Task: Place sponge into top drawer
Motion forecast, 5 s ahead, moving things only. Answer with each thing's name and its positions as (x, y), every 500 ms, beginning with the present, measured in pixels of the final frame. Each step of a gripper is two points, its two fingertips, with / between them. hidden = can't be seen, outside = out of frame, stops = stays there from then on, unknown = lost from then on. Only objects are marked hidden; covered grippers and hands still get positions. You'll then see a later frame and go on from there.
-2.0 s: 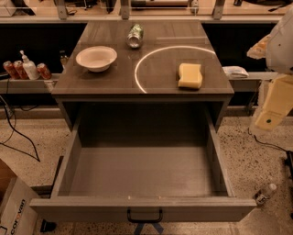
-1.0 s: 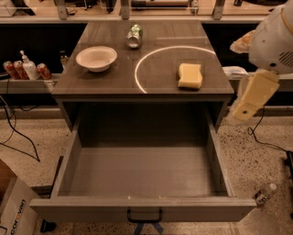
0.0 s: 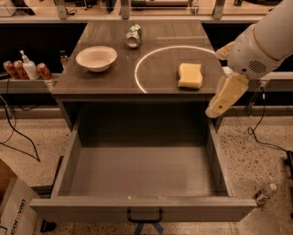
robot gripper: (209, 114)/(216, 55) (201, 112)/(209, 59) (197, 111)/(206, 60) (193, 109)/(204, 60) (184, 102)/(200, 56) (178, 98)/(198, 55) (178, 95)/(198, 56) (177, 93)/(198, 56) (180, 92)/(201, 58) (180, 91)/(199, 61) (180, 88)/(192, 66)

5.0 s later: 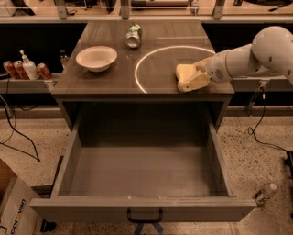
yellow sponge: (188, 76) (187, 68) (181, 63) (167, 73) (153, 91) (144, 112) (140, 130) (143, 134) (141, 139) (138, 146) (137, 154)
robot gripper: (180, 88)/(192, 66) (179, 81)/(191, 58) (175, 78)/(185, 52) (164, 89)/(169, 60) (155, 109)/(153, 76) (147, 130)/(143, 95) (141, 146)/(140, 113) (143, 150)/(144, 119) (141, 154)/(141, 124) (138, 161)/(138, 131) (137, 168)/(137, 140)

